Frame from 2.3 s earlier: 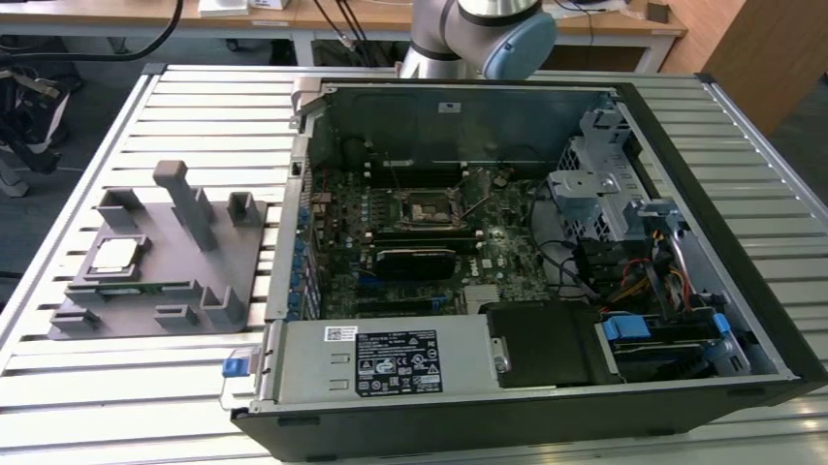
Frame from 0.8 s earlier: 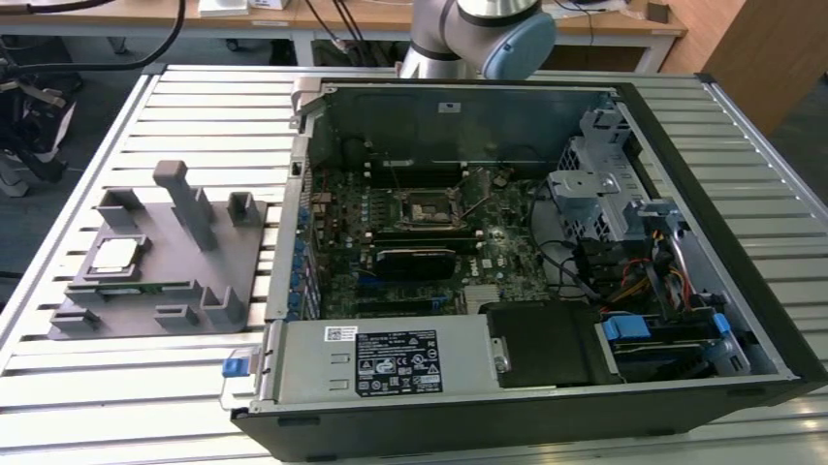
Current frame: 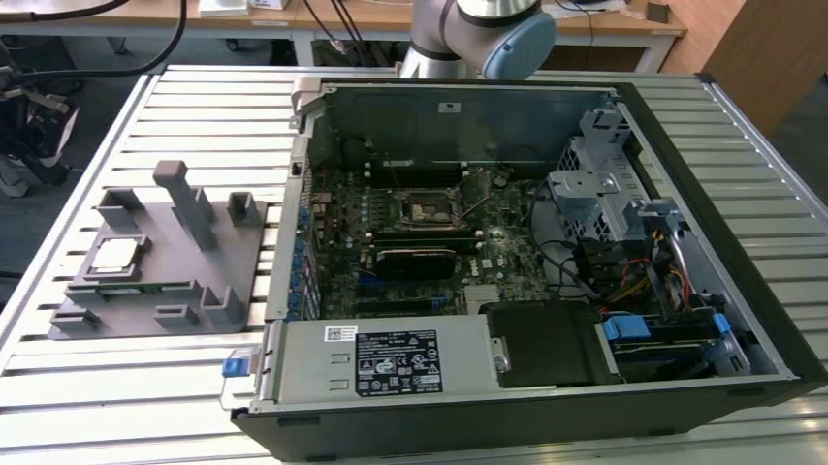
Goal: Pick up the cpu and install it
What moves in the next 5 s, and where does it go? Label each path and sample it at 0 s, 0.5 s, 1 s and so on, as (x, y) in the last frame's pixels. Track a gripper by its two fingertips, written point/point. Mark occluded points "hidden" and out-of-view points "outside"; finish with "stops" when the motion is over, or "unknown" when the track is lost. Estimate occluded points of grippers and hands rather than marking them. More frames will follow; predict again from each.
gripper: (66, 188)/(65, 188) (67, 189)/(67, 189) (69, 191)/(68, 191) (70, 193)/(69, 193) (76, 195)/(66, 195) (87, 198)/(59, 199) (98, 201)/(50, 203) (107, 203)/(41, 207) (112, 208)/(44, 212) (116, 213)/(49, 217) (120, 218)/(54, 222)

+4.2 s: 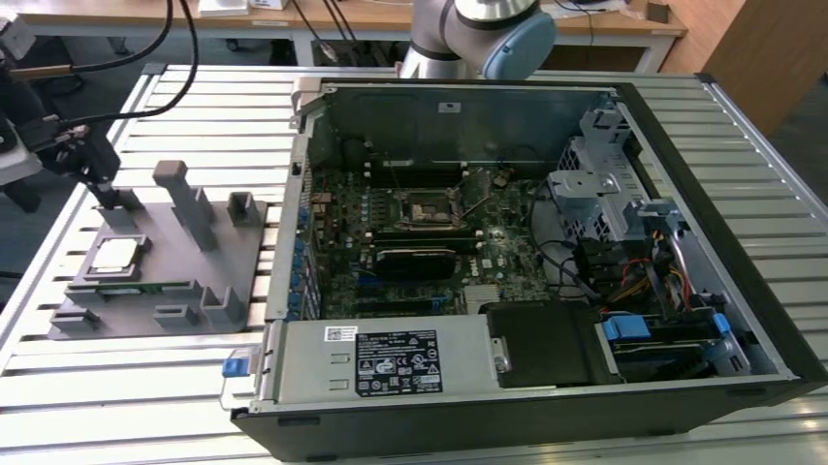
gripper: (114, 210)/(47, 214) (118, 215)/(51, 220) (120, 219)/(55, 223) (122, 221)/(57, 225) (124, 223)/(59, 228) (127, 227)/(63, 231) (130, 231)/(66, 237) (133, 235)/(70, 241) (136, 240)/(74, 245) (139, 244)/(78, 250) (142, 248)/(81, 254)

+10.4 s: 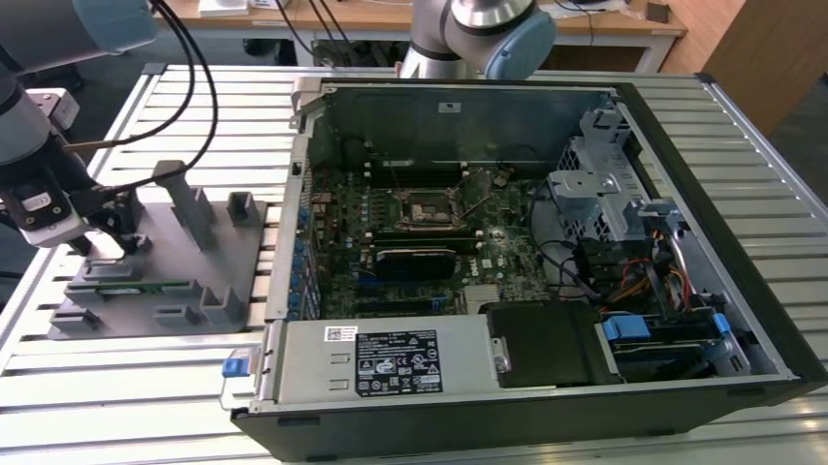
silver square CPU: (105, 245) (104, 245) (103, 243) (102, 242) (100, 241) (99, 239) (98, 238) (96, 237) stops

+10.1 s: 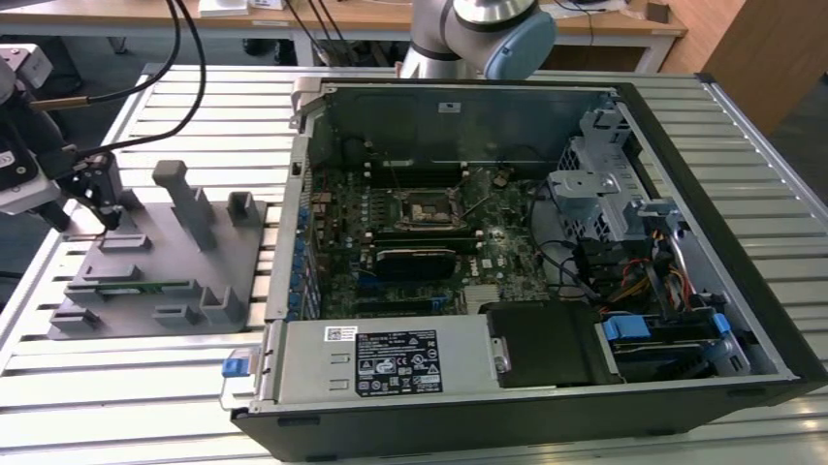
silver square CPU: (83, 222) (81, 220) (79, 217) (76, 214) (74, 212) (72, 209) (70, 207) (66, 203) (62, 199) (58, 194) (53, 189)
gripper: (115, 230)/(75, 233) (114, 228)/(73, 231) (112, 226)/(72, 229) (110, 223)/(69, 226) (108, 220)/(66, 222) (106, 217)/(64, 220) (103, 214)/(61, 217) (100, 211)/(58, 213) (97, 207)/(54, 209) (94, 202)/(50, 205) (90, 197)/(45, 200)

